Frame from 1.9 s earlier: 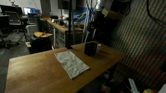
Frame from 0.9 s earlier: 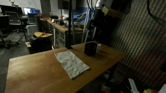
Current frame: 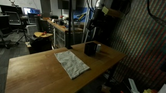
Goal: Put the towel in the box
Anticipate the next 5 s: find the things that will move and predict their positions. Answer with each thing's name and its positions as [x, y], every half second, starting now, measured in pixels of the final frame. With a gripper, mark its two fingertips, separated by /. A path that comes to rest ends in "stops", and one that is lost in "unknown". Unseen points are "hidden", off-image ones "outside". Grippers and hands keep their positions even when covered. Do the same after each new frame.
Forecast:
gripper: [99, 35]/[90, 35] [96, 36]/[87, 37] [79, 35]/[69, 36] [72, 36]/[63, 37] [72, 43]/[64, 44] [68, 51]/[60, 53] [73, 53]/[66, 55] [72, 55]/[66, 57] [70, 58]/[64, 61] [69, 59]/[63, 62] [68, 60]/[65, 62]

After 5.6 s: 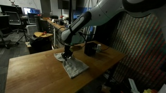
grey-white towel: [72, 64] [76, 57] [80, 50] [84, 46] [87, 47] [90, 48] [91, 49] [93, 50] stops
gripper: [67, 60]/[66, 61] [70, 49]/[69, 50] [80, 39]/[79, 39] [88, 37]/[87, 37] [93, 37]/[92, 37] [92, 40]/[91, 40] [93, 44]/[92, 44] [95, 45]/[94, 45] [94, 47]/[93, 48] [91, 49]/[91, 50] [92, 49]/[91, 49]

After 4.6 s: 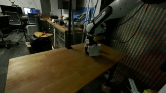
gripper: [91, 49]/[91, 50] [92, 49]/[92, 49] [95, 45]/[92, 46] [98, 39]/[92, 40] [99, 40]/[92, 41] [97, 46]/[90, 45] [97, 50]/[90, 50] [98, 51]/[91, 51] [99, 54]/[92, 54] [100, 55]/[94, 56] [99, 53]/[94, 54]

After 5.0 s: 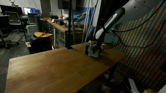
grey-white towel: [93, 50] [93, 50] [92, 49] [92, 46] [92, 44] [92, 44] [91, 45] [91, 45] [91, 45] [89, 45] [88, 46]
gripper: [99, 53]/[94, 54] [98, 55]/[95, 55] [97, 55]/[96, 55] [98, 47]/[98, 47] [99, 41]/[98, 41] [96, 41]/[95, 42] [95, 42]/[95, 42] [95, 42]/[95, 42] [94, 42]/[93, 42] [91, 44]/[90, 44] [89, 45]/[89, 45]

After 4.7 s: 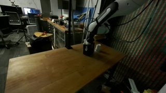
grey-white towel: [88, 46] [87, 47] [87, 48] [87, 49] [87, 49] [87, 47] stops
gripper: [89, 45]/[89, 45] [89, 46]/[88, 46] [89, 49]/[88, 49] [89, 50]/[89, 50] [90, 50]/[89, 50] [91, 43]/[91, 44] [93, 40]/[92, 41] [92, 41]/[91, 41] [92, 41]/[88, 42] [93, 39]/[87, 41] [89, 37]/[86, 38]

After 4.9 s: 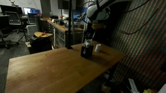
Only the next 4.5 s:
grey-white towel: [88, 46] [88, 46] [88, 46] [87, 47] [87, 49] stops
gripper: [90, 38]/[87, 39] [87, 37]/[87, 37] [87, 39]/[87, 39] [87, 43]/[86, 43] [86, 47]/[86, 47] [86, 49]/[85, 49] [86, 49]/[86, 49] [88, 44]/[88, 44] [89, 41]/[89, 41] [91, 43]/[90, 43]

